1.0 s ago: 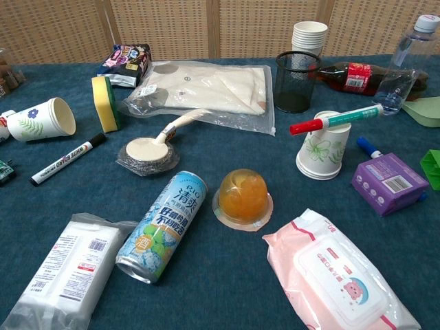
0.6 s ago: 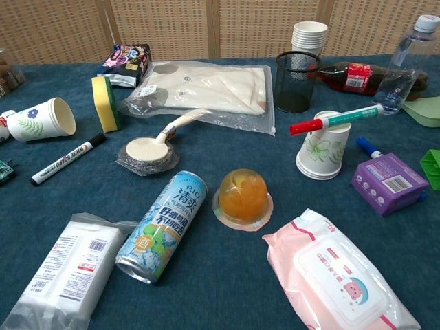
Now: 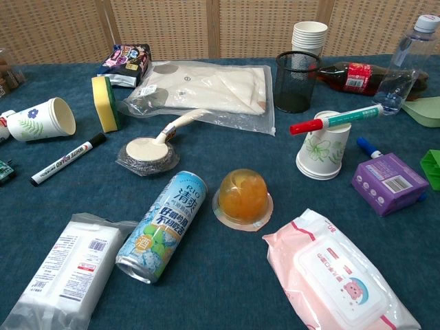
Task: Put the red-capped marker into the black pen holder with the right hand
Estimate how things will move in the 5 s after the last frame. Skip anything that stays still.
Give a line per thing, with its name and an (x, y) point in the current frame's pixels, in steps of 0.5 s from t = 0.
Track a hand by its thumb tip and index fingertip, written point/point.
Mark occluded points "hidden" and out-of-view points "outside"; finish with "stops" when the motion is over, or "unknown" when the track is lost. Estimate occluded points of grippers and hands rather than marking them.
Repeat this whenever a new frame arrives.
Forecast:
red-capped marker: (335, 120) (335, 120) (335, 120) (335, 120) (335, 120) (335, 120) (335, 120) (336, 120) (335, 116) (329, 91) (291, 28)
right robot hand: outside (419, 109)/(396, 74) (369, 121)/(350, 89) (340, 113)/(326, 95) (340, 111)/(326, 97) (342, 116)/(327, 102) (337, 122)/(324, 109) (338, 126)/(329, 115) (335, 124)/(332, 112) (330, 99)/(327, 87) (288, 37)/(291, 20)

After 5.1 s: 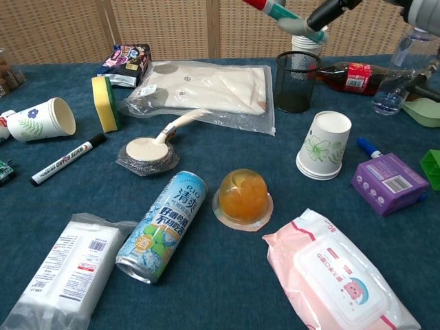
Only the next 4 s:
red-capped marker: (282, 14) (294, 1) (301, 3) (293, 14) (289, 27) (293, 69) stops
right robot hand: (278, 23)/(282, 6) (283, 0)/(292, 0) (289, 0)/(298, 0) (285, 8)/(294, 0) (284, 14)/(292, 2) (295, 15)/(299, 3) (306, 0)/(309, 0) outside outside

